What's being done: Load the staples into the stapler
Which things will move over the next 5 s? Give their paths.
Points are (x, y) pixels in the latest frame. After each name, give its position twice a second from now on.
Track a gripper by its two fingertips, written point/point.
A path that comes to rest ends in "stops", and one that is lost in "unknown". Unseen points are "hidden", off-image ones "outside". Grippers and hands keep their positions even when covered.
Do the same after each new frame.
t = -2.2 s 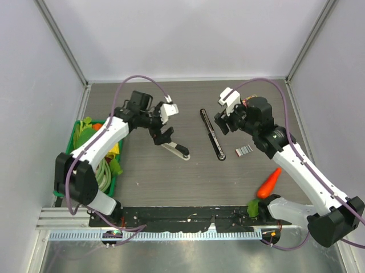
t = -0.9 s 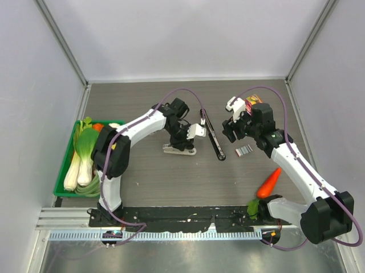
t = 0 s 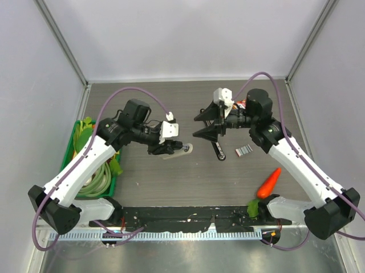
beige stapler: (176, 150) (177, 151) (171, 143) (166, 133) (164, 130) (163, 131) (166, 133) (162, 136) (166, 136) stops
robot's left gripper: (174, 145)/(174, 152) (177, 143)/(177, 150) (172, 133)/(174, 139) (156, 109)/(159, 114) (154, 103)/(157, 106) (158, 107)/(160, 111) (162, 109)/(164, 113) (163, 111)/(165, 115) stops
robot's right gripper: (193, 134)/(194, 120) (185, 155)/(184, 140) (185, 154)/(184, 146) (178, 153)/(179, 146) (182, 155)/(183, 145) (180, 146)/(181, 134) (172, 144)/(172, 134) (165, 152)/(165, 141) (165, 151)/(167, 139) (163, 145)/(164, 140) (163, 143)/(164, 140)

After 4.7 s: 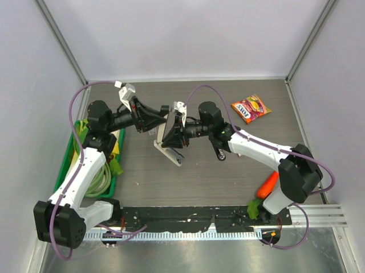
beige stapler: (165, 138) (165, 133) (175, 128) (185, 122) (193, 128) (194, 132) (192, 135) stops
robot's left gripper: (164, 115)/(166, 118) (157, 108)/(160, 112) (151, 104)/(155, 110) (145, 101)/(155, 112) (118, 115)/(137, 128) (118, 123)/(136, 133) (119, 124)/(136, 133) (118, 125)/(136, 135) (116, 139)/(135, 153) (117, 152)/(135, 164) (117, 152)/(135, 164)
robot's right gripper: (163, 145)/(163, 141) (167, 137)/(167, 134) (177, 126)/(178, 123) (188, 120)/(191, 118) (195, 129)/(198, 128) (194, 132)/(198, 131) (192, 135)/(195, 133) (188, 124)/(200, 117) (233, 121)/(247, 114) (237, 134)/(248, 129) (243, 143)/(247, 141)

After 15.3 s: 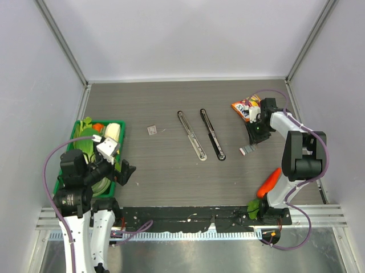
silver staple strip: (253, 147) (253, 147) (253, 147) (253, 147) (253, 147) (253, 147) (253, 147) (253, 147) (253, 147) (253, 138) (237, 137)
robot's right gripper: (251, 144)/(256, 143) (252, 144)/(256, 143) (251, 144)/(255, 143) (250, 146)/(253, 145) (252, 146)/(255, 145) (252, 148)/(254, 147) (252, 148)/(255, 147) (253, 147)/(257, 146) (254, 148)/(256, 147) (253, 138)/(255, 138) (223, 134)/(226, 132)

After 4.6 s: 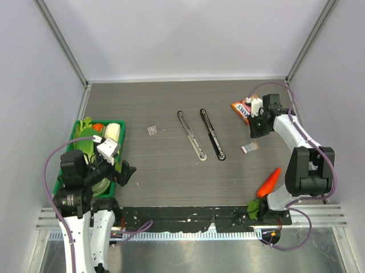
silver staple strip: (253, 136) (234, 137) (225, 139) (230, 142) stops
robot's right gripper: (251, 137)/(254, 136) (223, 134)/(225, 133) (226, 140)/(228, 140) (228, 142)/(231, 141) (229, 142)/(233, 141) (229, 142)/(233, 141) stops

